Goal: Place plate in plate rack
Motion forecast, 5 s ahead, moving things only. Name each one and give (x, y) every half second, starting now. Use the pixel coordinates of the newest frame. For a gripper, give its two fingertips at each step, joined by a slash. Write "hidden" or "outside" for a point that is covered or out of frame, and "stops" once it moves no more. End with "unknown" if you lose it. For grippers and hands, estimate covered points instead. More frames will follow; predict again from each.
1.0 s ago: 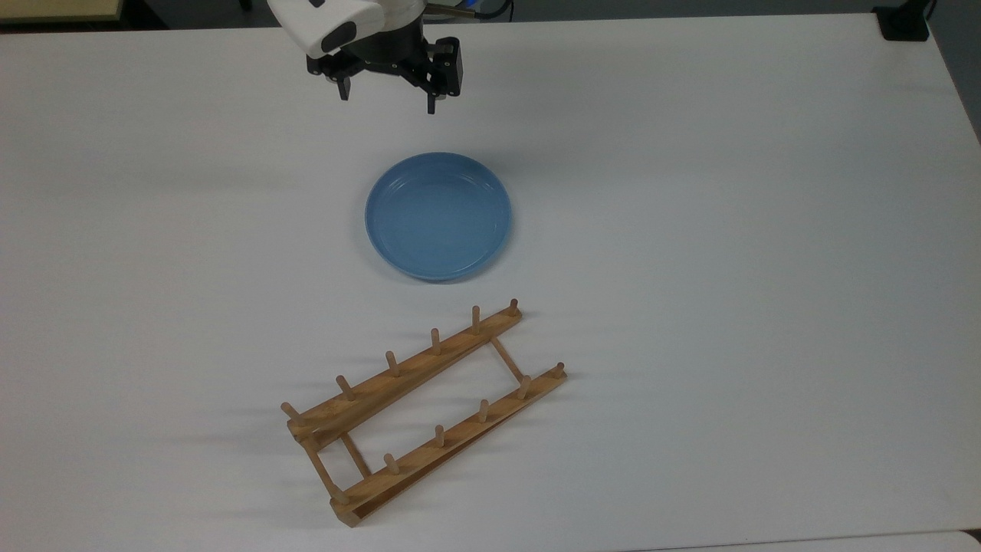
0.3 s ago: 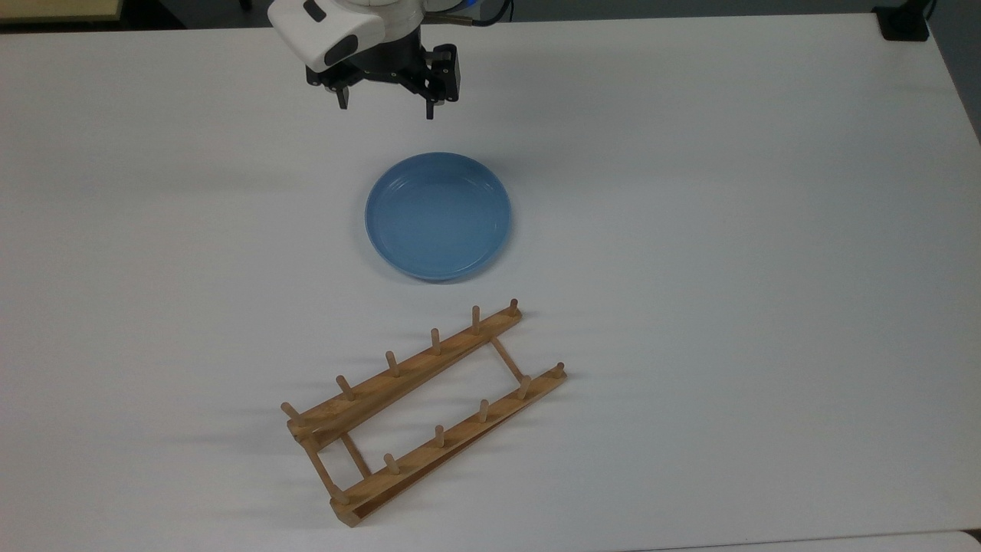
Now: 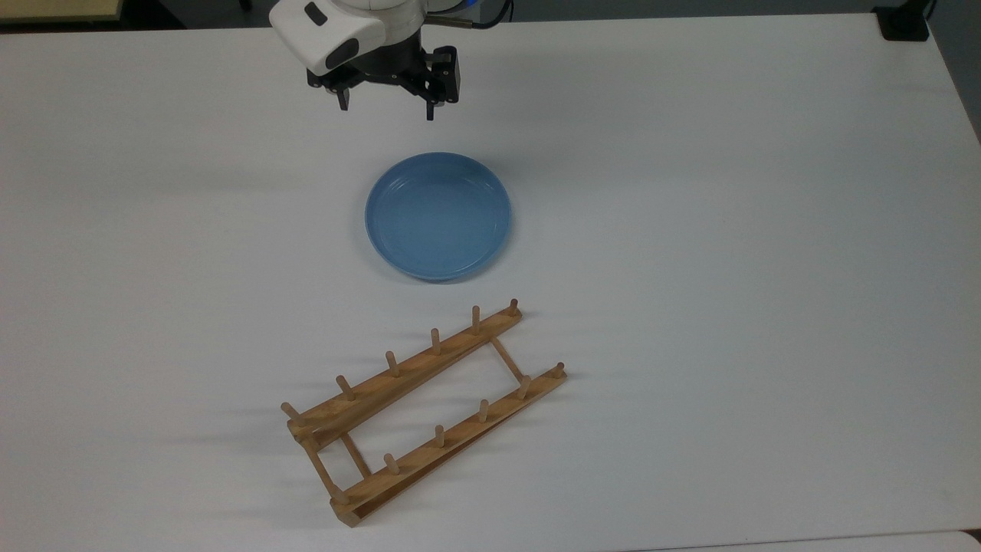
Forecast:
blue plate: (438, 216) (438, 216) (438, 216) (438, 216) (439, 218) (446, 229) (444, 229) (419, 226) (381, 242) (379, 295) (417, 306)
gripper: (349, 103)/(427, 113) (314, 128)/(389, 133) (313, 183)/(376, 180) (339, 224)/(385, 221) (358, 239)/(393, 235) (375, 239)/(385, 238) (378, 237)/(384, 236) (339, 213)/(343, 213) (268, 216)/(273, 216) (293, 254)/(297, 255) (344, 263)/(348, 265)

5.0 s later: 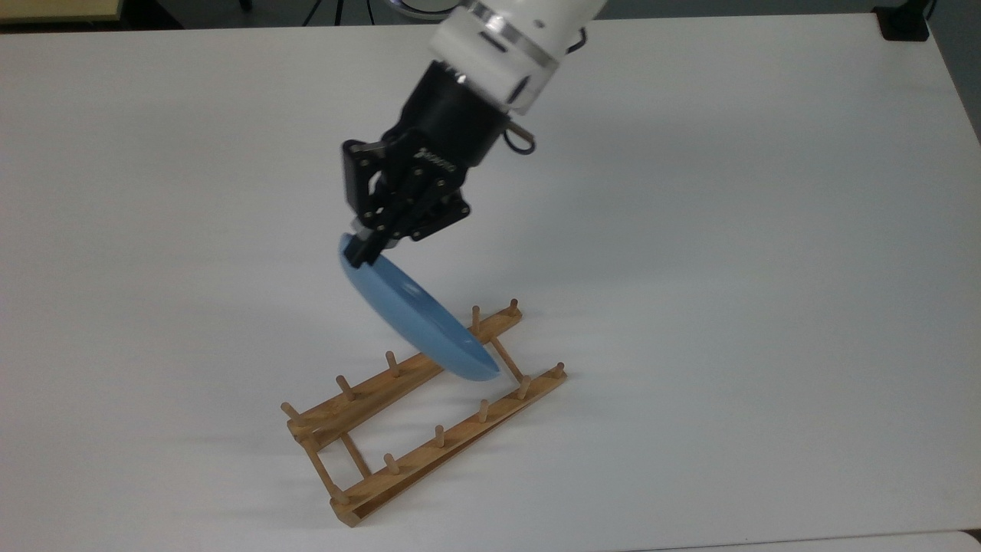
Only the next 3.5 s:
blue plate: (418, 307) (463, 309) (457, 311) (452, 321) (465, 337) stops
gripper: (347, 262)/(350, 264) (418, 265)/(421, 266) (407, 265)/(410, 266) (407, 279)/(410, 280) (430, 302)/(433, 303) (425, 297)/(458, 313) (473, 276)/(537, 310) (542, 237)/(622, 258)

